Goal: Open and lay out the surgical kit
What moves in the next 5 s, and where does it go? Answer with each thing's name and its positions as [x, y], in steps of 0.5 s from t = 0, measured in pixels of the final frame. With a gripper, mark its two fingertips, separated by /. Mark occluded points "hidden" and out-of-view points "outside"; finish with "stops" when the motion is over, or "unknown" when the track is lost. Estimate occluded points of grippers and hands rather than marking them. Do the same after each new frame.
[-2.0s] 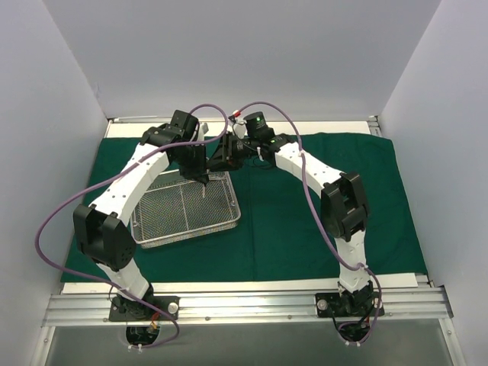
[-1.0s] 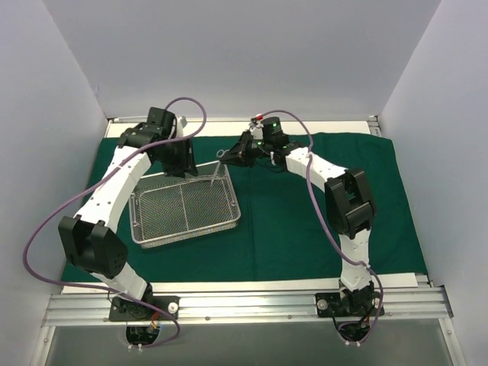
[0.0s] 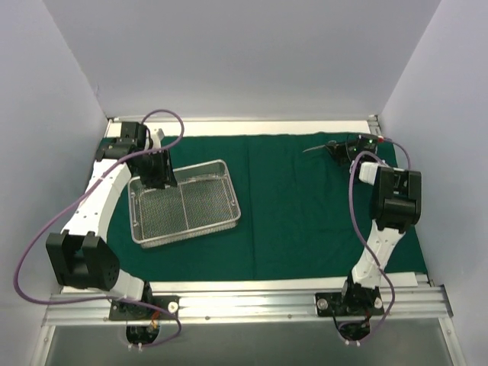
steel surgical scissors: [320, 147] [322, 162] stops
left gripper: [159, 188]/[177, 186] [158, 190]/[176, 187] [158, 190]/[176, 186] [161, 190]/[178, 186] [163, 193]/[180, 187] [152, 201]/[170, 196] [149, 203]/[167, 198] [150, 209]/[169, 203] [152, 211]/[170, 205] stops
right gripper: [326, 145]/[326, 147] [326, 161]/[327, 163] [329, 159]/[330, 166] [298, 144]/[305, 154] [233, 130]/[250, 132] [202, 180]/[215, 177] [197, 199]/[209, 190] [200, 195]/[211, 186] [200, 195]/[211, 187] [203, 189]/[212, 183] [207, 185]/[213, 182]

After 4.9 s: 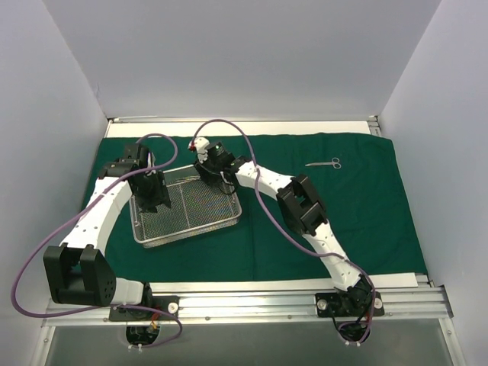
long steel tweezers: [194, 178] [198, 182] [207, 189] [213, 197] [216, 202] [216, 202] [214, 205] [211, 204] [211, 182] [203, 152] [208, 152]
slim steel scalpel handle: [187, 181] [187, 184] [185, 193] [185, 193] [185, 193] [185, 193] hidden hidden [185, 193] stops
left gripper: [153, 213]/[171, 207] [154, 212]/[172, 207] [166, 204]/[181, 198] [182, 198]/[194, 189] [189, 201]/[198, 192] [192, 203]/[201, 194] [195, 200]/[201, 195] [197, 191]/[199, 189] [195, 169]/[197, 166] [188, 142]/[189, 139] [196, 140]/[197, 138]
right gripper: [207, 185]/[213, 181] [207, 188]/[213, 185] [208, 189]/[213, 188] [214, 196]/[219, 195] [211, 200]/[218, 198] [211, 200]/[218, 198] [208, 198]/[218, 197] [211, 187]/[222, 188] [221, 150]/[234, 156] [212, 138]/[220, 155] [211, 138]/[216, 155]

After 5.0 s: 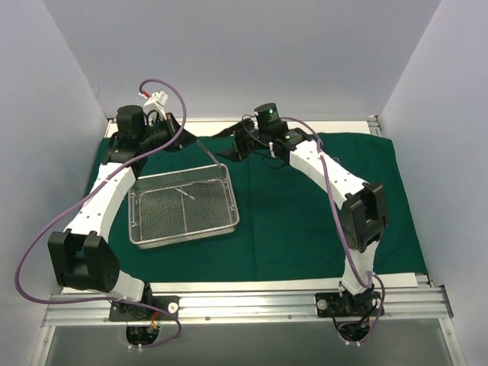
long steel tweezers: [208, 152] [210, 151] [210, 154] [220, 178] [225, 187] [227, 189] [223, 184] [214, 162] hidden hidden hidden
left gripper: [195, 140]/[197, 138] [199, 139]/[201, 137] [201, 144]/[203, 142] [210, 162]/[213, 160] [213, 169]/[216, 167] [216, 170]/[218, 168] [213, 167]/[216, 165] [208, 153]/[211, 151] [204, 143]/[206, 142] [208, 143]/[211, 142] [210, 145]/[213, 144]
right gripper: [211, 137]/[217, 154] [205, 147]/[208, 161] [209, 140]/[216, 156] [220, 165]/[228, 166] [232, 184]/[245, 186] [230, 189]/[243, 189] [232, 171]/[244, 171] [230, 148]/[238, 161] [218, 135]/[221, 155] [211, 137]/[215, 153] [212, 144]/[214, 154]

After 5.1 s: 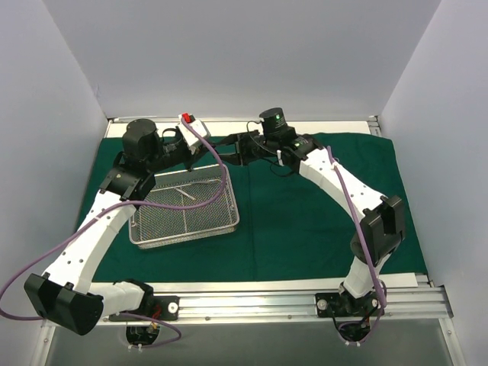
long steel tweezers: hidden hidden hidden [317, 166] [325, 173] stops
left gripper: [210, 146]/[213, 144] [202, 147]/[208, 146] [193, 149]/[204, 147] [184, 151]/[199, 148] [172, 147]/[188, 145] [166, 145]/[182, 143] [161, 143]/[178, 141] [157, 159]/[174, 157] [160, 194]/[179, 189] [167, 202]/[183, 195] [172, 196]/[186, 193]
right gripper: [213, 145]/[214, 154] [248, 152]/[250, 158] [283, 159]/[285, 162] [314, 166]/[317, 167] [322, 174]/[325, 174] [322, 178]/[325, 178] [321, 176]/[324, 176] [316, 167]/[323, 177] [301, 154]/[314, 167] [285, 145]/[303, 156] [289, 142]/[308, 152]

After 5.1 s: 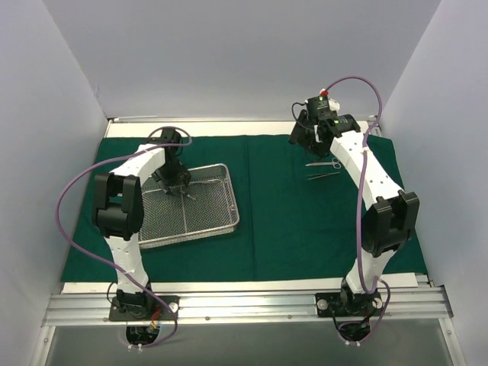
slim steel scalpel handle: [185, 193] [180, 195] [191, 175] [206, 156] [212, 151] [216, 155] [227, 171] [240, 189] [242, 206] [241, 218] [242, 223]
left gripper: [172, 195]/[187, 193] [174, 196]/[181, 194] [189, 173]/[191, 172] [204, 156]/[206, 154] [212, 154]/[213, 151] [211, 157]/[215, 153] [207, 170]/[217, 162] [214, 187]/[225, 183] [225, 205]/[233, 201] [228, 216]/[232, 214] [228, 219]/[231, 217]
right gripper: [290, 142]/[308, 152] [289, 141]/[307, 151] [265, 136]/[282, 144] [233, 145]/[247, 149] [213, 162]/[223, 161] [217, 170]/[225, 168] [228, 181]/[232, 180] [241, 196]/[244, 195] [243, 212]/[247, 212] [240, 225]/[245, 224] [242, 228]/[249, 227]

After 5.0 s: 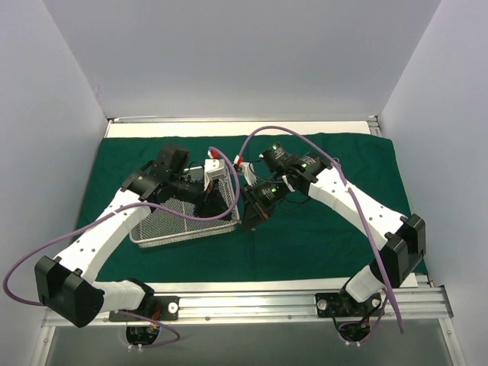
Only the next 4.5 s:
slim steel scalpel handle: [242, 223] [239, 213] [216, 178] hidden hidden [241, 160] [281, 168] [320, 180] [327, 185] [325, 183]
left gripper: [228, 219]/[231, 217] [225, 215]/[227, 213] [212, 173]/[214, 171] [213, 150]/[215, 149] [217, 146]/[219, 144] [209, 147]/[219, 148] [187, 148]/[204, 149] [172, 143]/[189, 142] [168, 140]/[185, 138] [165, 140]/[182, 139]
right gripper: [242, 229]/[249, 227] [243, 197]/[254, 195] [236, 164]/[251, 171] [222, 138]/[230, 155] [218, 143]/[217, 156] [231, 155]/[231, 158] [282, 166]/[284, 169] [322, 178]/[324, 180] [328, 183]/[331, 185] [327, 181]/[329, 184]

